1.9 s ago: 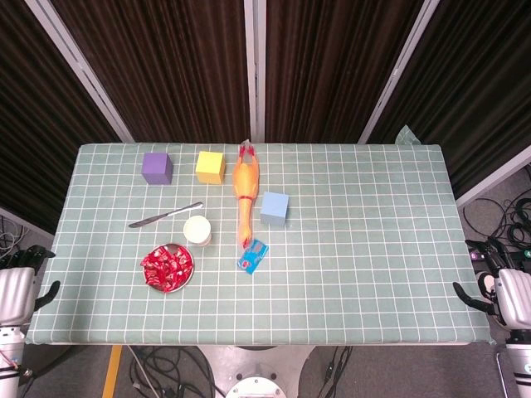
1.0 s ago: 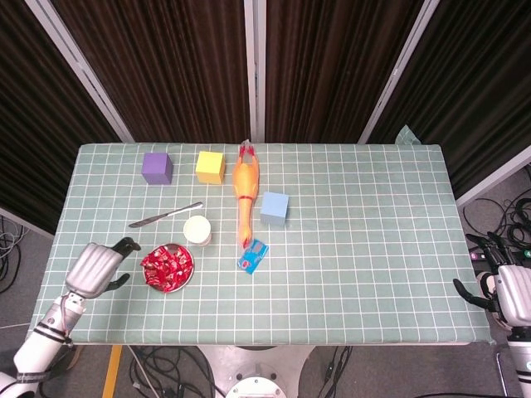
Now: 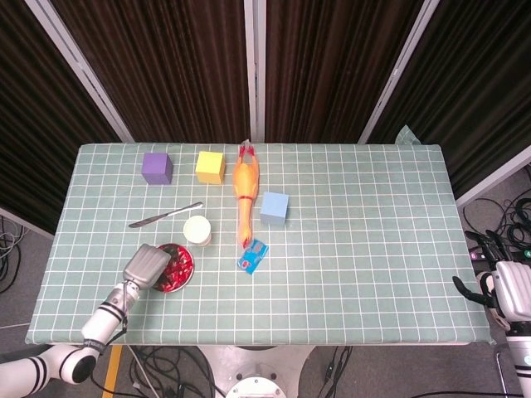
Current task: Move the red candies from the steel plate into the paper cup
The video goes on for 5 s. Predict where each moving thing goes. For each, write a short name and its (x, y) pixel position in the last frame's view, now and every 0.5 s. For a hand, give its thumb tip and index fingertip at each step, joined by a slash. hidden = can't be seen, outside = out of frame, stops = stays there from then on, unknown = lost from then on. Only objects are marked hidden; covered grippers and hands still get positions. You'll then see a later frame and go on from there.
red wrapped candy: (170, 265) (171, 264) (172, 263) hidden (203, 229) (207, 232) (200, 237) stops
red wrapped candy: (173, 259) (174, 258) (177, 247) (181, 232) hidden hidden hidden hidden hidden hidden hidden
left hand: (163, 280)/(176, 255) (165, 274)/(174, 259) (169, 260)/(174, 250) (182, 239)/(187, 226) (200, 230)/(207, 216) (202, 233)/(211, 219) (199, 238)/(211, 219) (192, 240)/(206, 218) (180, 235)/(196, 210) (165, 228)/(175, 205) (175, 238)/(188, 211)
right hand: (454, 278)/(465, 232) (454, 279)/(466, 233) (455, 280)/(467, 234) (459, 280)/(471, 233) (465, 278)/(478, 232) stops

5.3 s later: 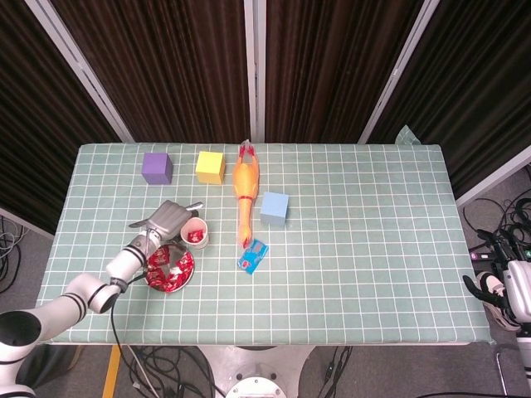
red wrapped candy: hidden hidden hidden hidden hidden hidden (189, 221) (198, 229) (197, 235) stops
left hand: (181, 244)/(196, 216) (182, 245)/(195, 216) (177, 237)/(192, 215) (177, 235)/(190, 216) (177, 234)/(188, 218) (179, 227)/(186, 215) (186, 225)/(193, 213) (188, 234)/(198, 218) (154, 243)/(164, 222) (147, 268)/(157, 246) (151, 273)/(161, 252)
right hand: (465, 277)/(477, 231) (463, 276)/(476, 231) (463, 276)/(476, 231) (464, 277)/(477, 231) (464, 277)/(477, 231) (463, 276)/(475, 230) (462, 276)/(474, 230) (462, 276)/(474, 230) (456, 275)/(468, 229) stops

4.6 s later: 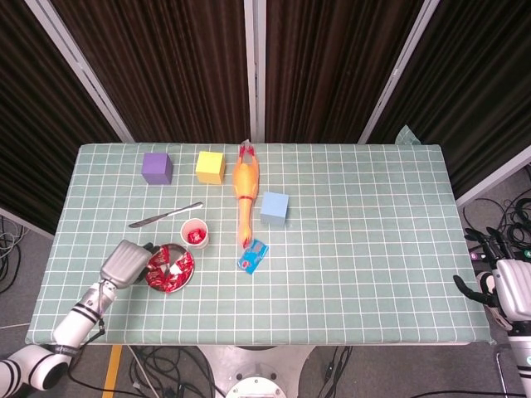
red wrapped candy: (155, 275) (155, 275) (158, 273) (160, 271) (160, 264) (174, 239) (189, 234) (194, 235) stops
red wrapped candy: (150, 265) hidden hidden hidden hidden (137, 268) hidden hidden (138, 268) stops
left hand: (148, 272)/(158, 250) (152, 273)/(162, 253) (154, 274)/(164, 255) (157, 273)/(166, 262) (156, 267)/(164, 258) (168, 243)/(175, 232) (184, 235)/(193, 220) (184, 233)/(196, 214) (147, 255)/(158, 236) (139, 272)/(147, 253) (137, 274)/(144, 257)

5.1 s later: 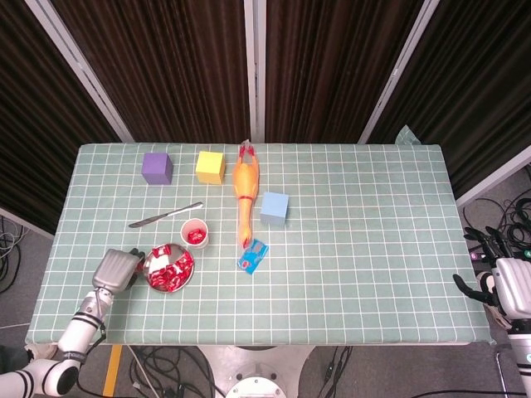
red wrapped candy: (139, 266) (135, 269) hidden hidden (198, 230) (195, 232) stops
left hand: (137, 274)/(144, 258) (134, 273)/(139, 260) (138, 268)/(142, 257) (167, 245)/(173, 232) (189, 234)/(197, 220) (186, 231)/(196, 213) (161, 254)/(170, 232) (150, 278)/(160, 258) (154, 282)/(165, 264) (157, 276)/(163, 265) (158, 270)/(164, 259)

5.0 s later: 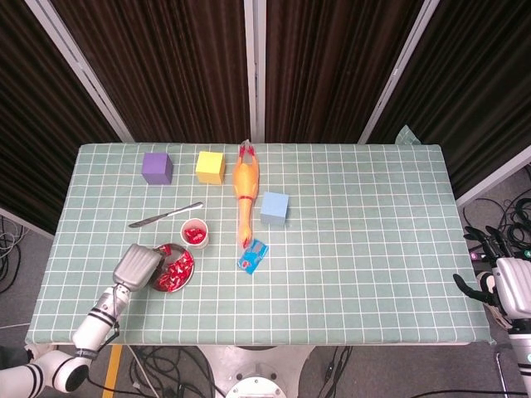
red wrapped candy: (169, 279) (169, 279) (169, 279) (169, 279) (169, 279) (169, 278) (168, 277) (168, 274) hidden hidden (190, 231)
left hand: (158, 270)/(164, 259) (188, 238)/(196, 224) (194, 235)/(205, 218) (158, 251)/(170, 228) (168, 283)/(180, 261) (163, 285)/(175, 263) (162, 285)/(173, 264) (163, 282)/(172, 265) (163, 278)/(170, 265) (161, 268)/(169, 257) (181, 240)/(188, 227)

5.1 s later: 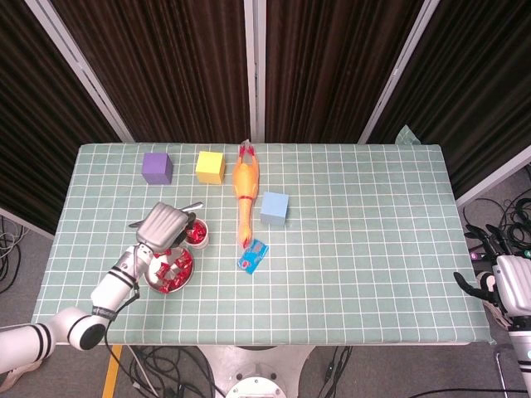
red wrapped candy: (163, 270) (163, 270) (163, 270) (163, 270) (164, 271) (164, 272) (159, 267) (186, 235) (194, 232) stops
left hand: (186, 234)/(193, 221) (186, 235)/(197, 216) (173, 232)/(183, 210) (159, 273)/(170, 252) (160, 280)/(169, 260) (161, 278)/(167, 264) (157, 269)/(163, 257) (184, 240)/(188, 227) (192, 239)/(199, 223) (182, 245)/(192, 225) (159, 259)/(171, 237)

